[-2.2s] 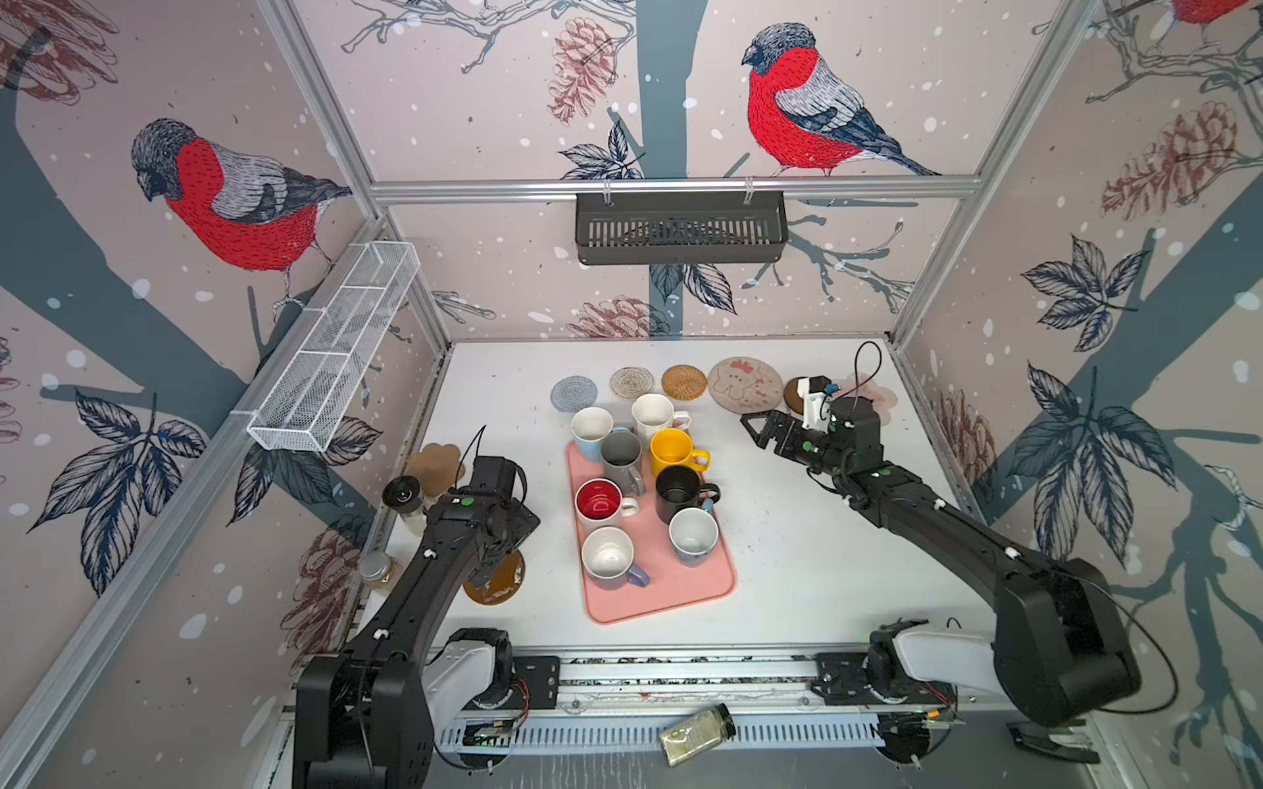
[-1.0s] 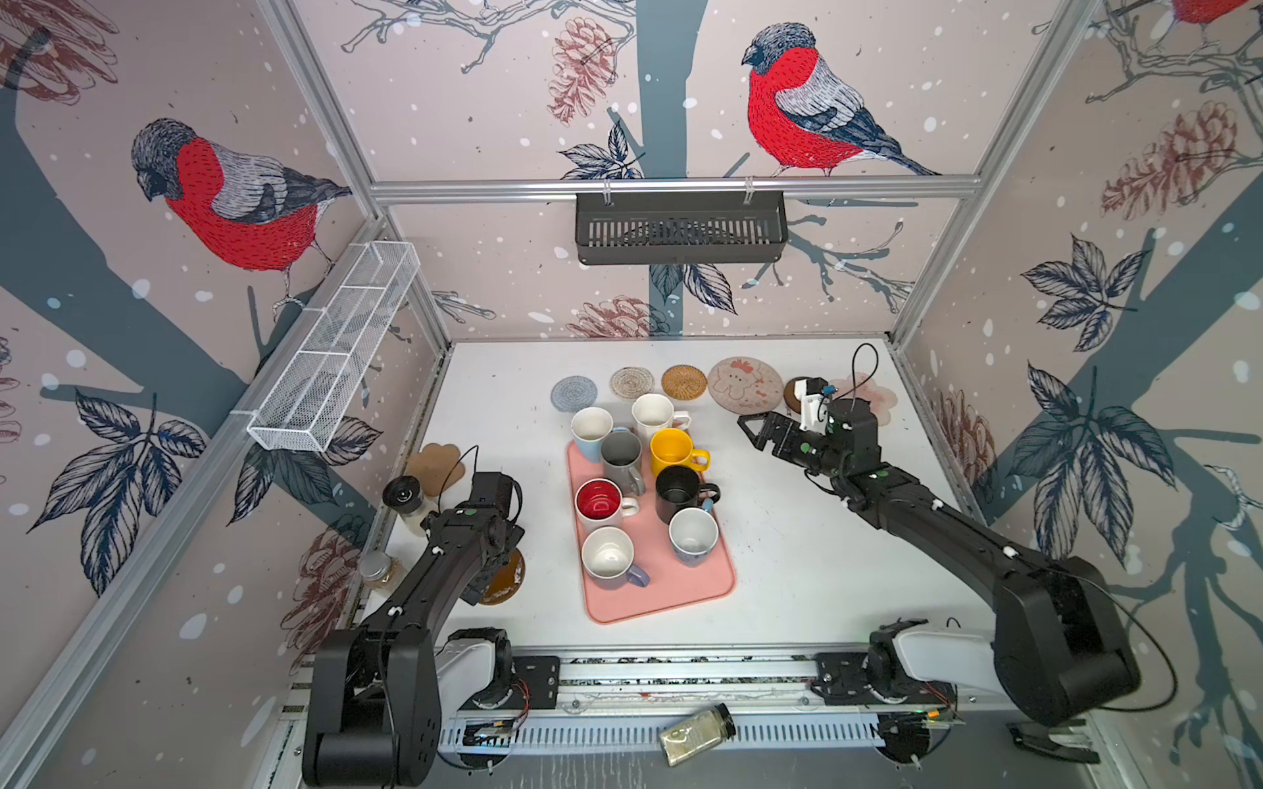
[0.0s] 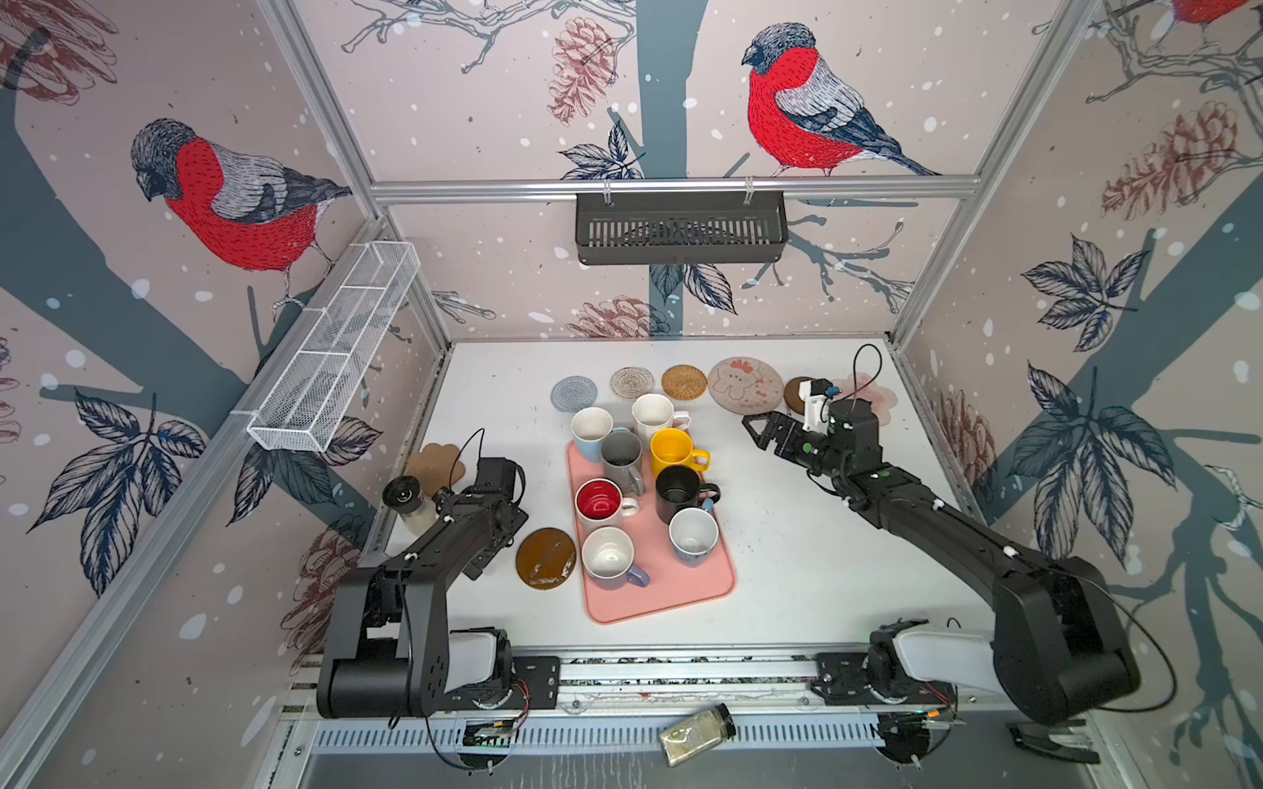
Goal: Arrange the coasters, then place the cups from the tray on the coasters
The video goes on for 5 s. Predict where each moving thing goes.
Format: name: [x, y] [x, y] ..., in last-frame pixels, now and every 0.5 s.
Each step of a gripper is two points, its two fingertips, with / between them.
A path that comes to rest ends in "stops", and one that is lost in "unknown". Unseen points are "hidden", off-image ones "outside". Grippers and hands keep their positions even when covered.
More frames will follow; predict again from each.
round brown coaster: [545, 558] [545, 558] [546, 558] [549, 556] hidden hidden hidden [527, 420] [523, 411] [519, 402] [517, 398]
robot's left gripper: [474, 568]/[508, 529] [507, 557]/[528, 532] [531, 564]/[533, 562] [547, 601]/[549, 600] [555, 584]/[558, 582] [536, 551]/[541, 547] [537, 496]/[542, 492] [531, 453]/[536, 449] [527, 423]/[532, 418] [517, 426]/[537, 409] [501, 436]/[520, 423]

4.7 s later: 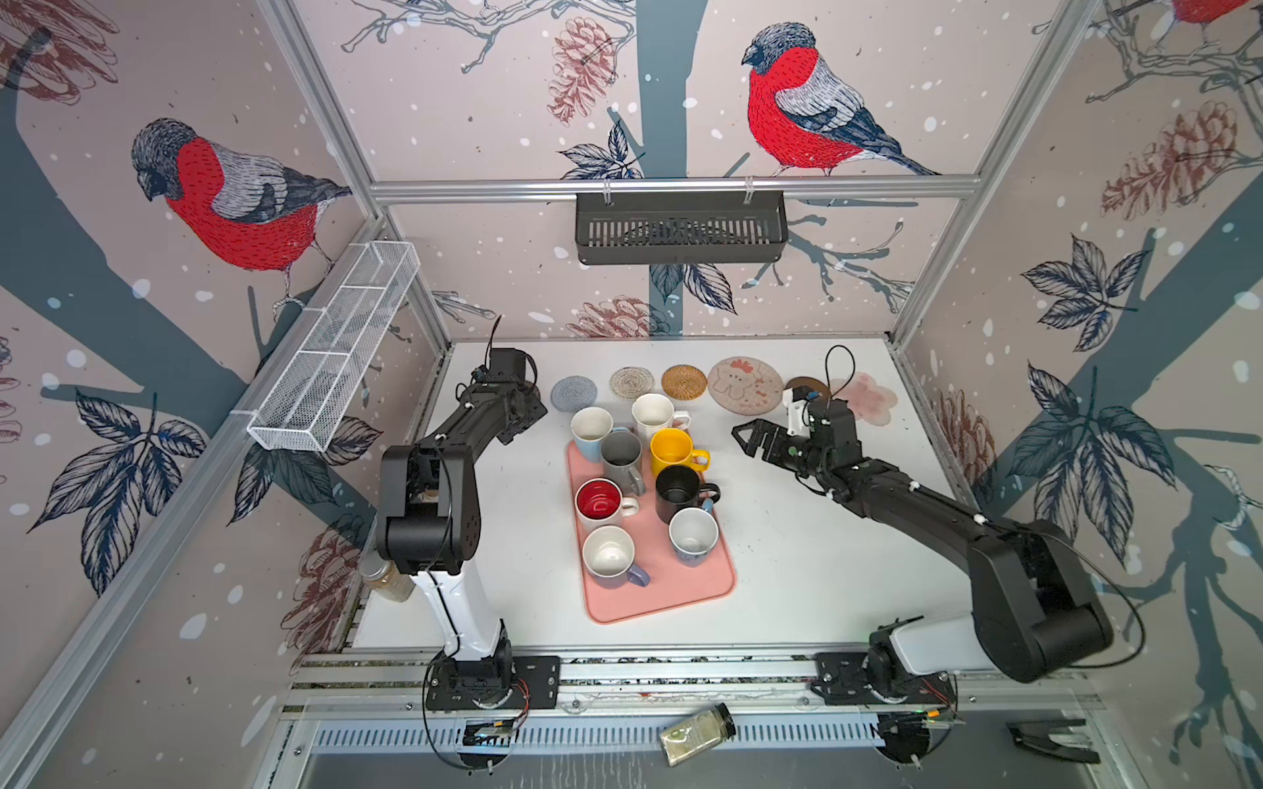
paw-shaped cork coaster: hidden hidden [434, 469] [434, 469] hidden hidden hidden [470, 422] stops
robot's left gripper: [510, 429]/[533, 411] [484, 446]/[501, 432] [457, 454]/[473, 439] [441, 466]/[465, 442] [449, 475]/[471, 453] [451, 475]/[467, 460] [464, 460]/[480, 446] [487, 425]/[502, 412] [479, 413]/[494, 399] [479, 411]/[495, 397] [473, 437]/[489, 421]

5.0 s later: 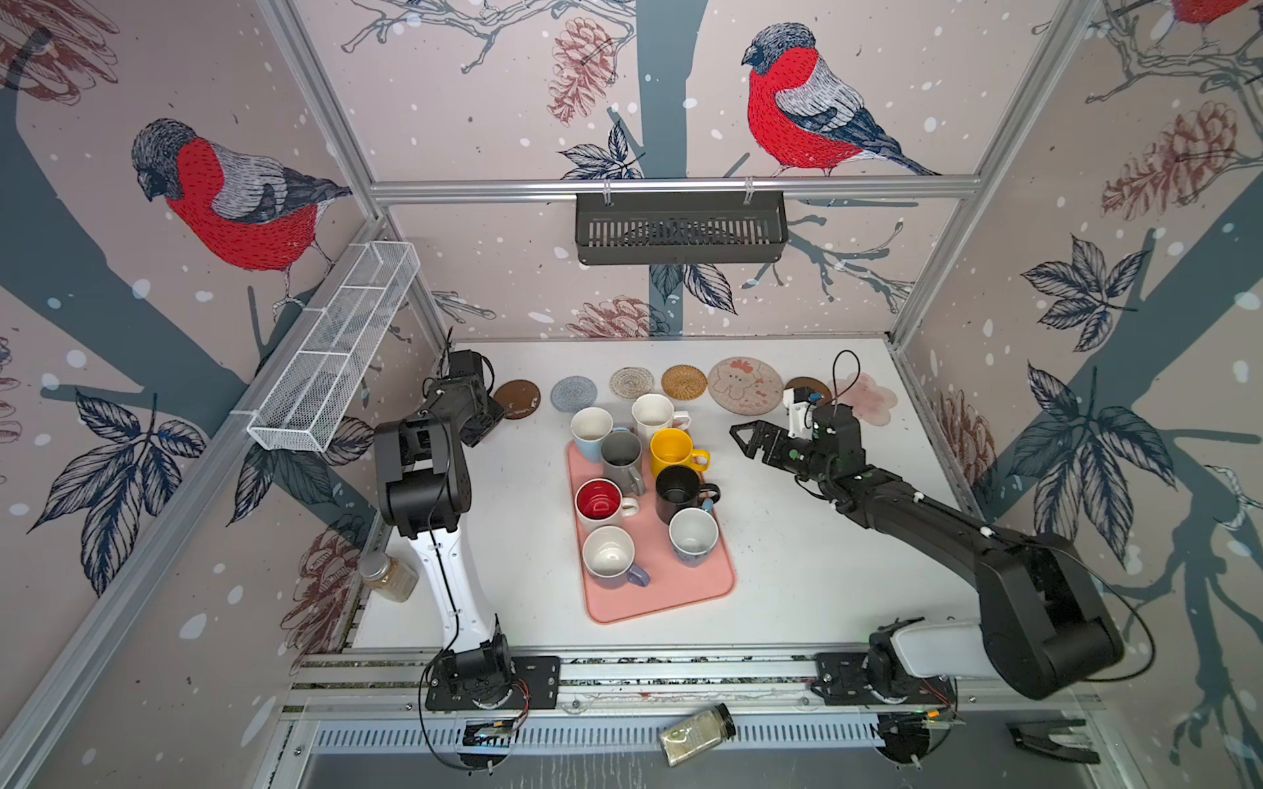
robot's left gripper: [473, 437]/[489, 421] [469, 426]/[484, 411] [472, 417]/[487, 401] [476, 402]/[490, 387] [489, 394]/[504, 379] [498, 378]/[515, 365] [504, 387]/[521, 374] [498, 383]/[516, 370] [490, 366]/[517, 350] [539, 417]/[584, 404] [550, 474]/[595, 466]
robot's right gripper: [732, 430]/[762, 441] [732, 433]/[763, 445] [732, 434]/[764, 446] [733, 435]/[765, 446] [734, 434]/[766, 446] [734, 434]/[766, 447] [733, 436]/[766, 448] [734, 436]/[766, 448] [740, 421]/[771, 431] [752, 452]/[779, 455] [728, 474]/[740, 475]

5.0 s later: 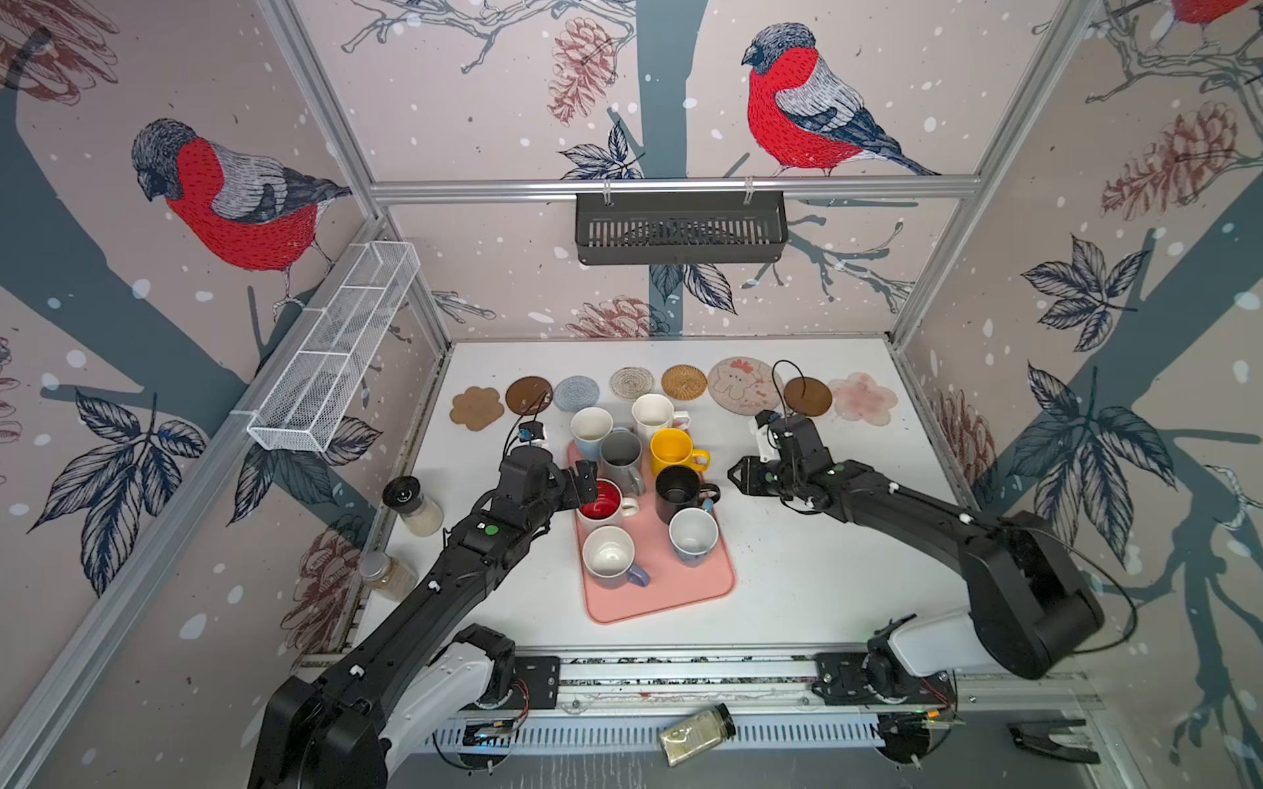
robot's right gripper: [728, 474]/[740, 475] [699, 486]/[710, 485] [697, 483]/[719, 481] [713, 501]/[736, 497] [718, 524]/[740, 520] [718, 537]/[737, 534] [729, 528]/[744, 525] [725, 557]/[745, 551] [719, 559]/[743, 551] [705, 570]/[729, 560] [698, 565]/[713, 558]

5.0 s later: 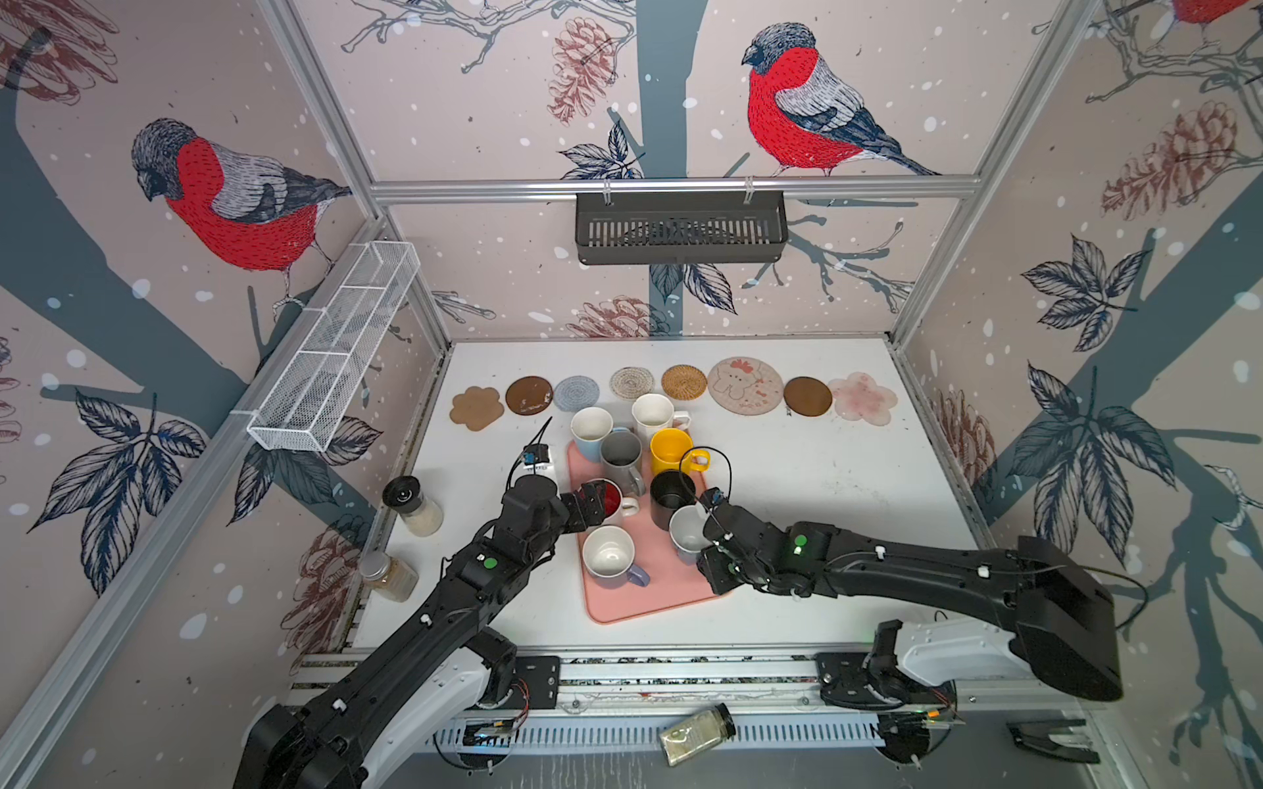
blue mug with white interior: [693, 533] [699, 527] [703, 519] [748, 458] [829, 389] [850, 382] [866, 378] stops
robot's left gripper: [559, 491]/[603, 484] [560, 490]/[605, 484] [560, 484]/[605, 478] [573, 447]/[620, 444] [620, 389]/[666, 393] [675, 352]/[717, 356] [681, 363]/[722, 366] [683, 365]/[723, 368] [680, 362]/[721, 365] [667, 368]/[710, 371] [614, 437]/[660, 439]
robot's right gripper: [698, 565]/[713, 558] [702, 561]/[710, 557] [705, 551]/[714, 548] [745, 488]/[754, 488] [817, 412]/[825, 415] [855, 400]/[863, 404] [858, 387]/[866, 390] [855, 393]/[863, 395] [844, 388]/[875, 399] [853, 371]/[894, 387] [786, 426]/[810, 427]

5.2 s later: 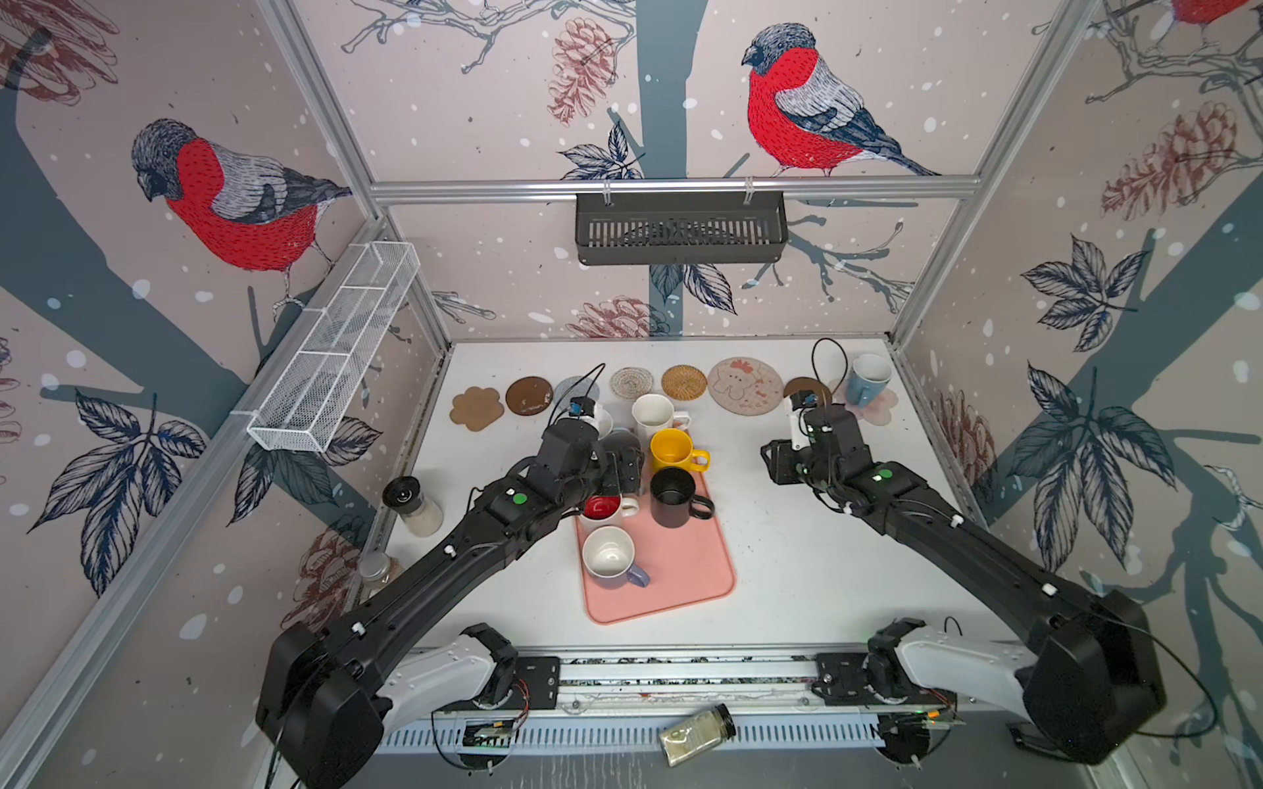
black mug: [675, 495] [675, 495] [674, 496] [673, 497] [669, 495] [673, 495] [675, 487] [736, 424] [791, 386] [804, 383] [807, 387]
robot's left gripper: [595, 457]/[642, 456] [569, 490]/[616, 485] [551, 477]/[602, 473] [544, 476]/[594, 471] [542, 476]/[592, 472] [541, 476]/[591, 472] [547, 471]/[597, 468] [593, 438]/[642, 439] [644, 393]/[689, 393] [661, 384]/[705, 386] [663, 383]/[707, 385]
robot's right gripper: [761, 451]/[781, 450] [716, 490]/[742, 482] [687, 510]/[713, 496] [678, 522]/[699, 507] [680, 516]/[690, 509] [683, 520]/[690, 515] [685, 513]/[692, 507] [740, 444]/[749, 443] [787, 404]/[795, 406] [797, 395]/[805, 397] [804, 391]/[812, 393]

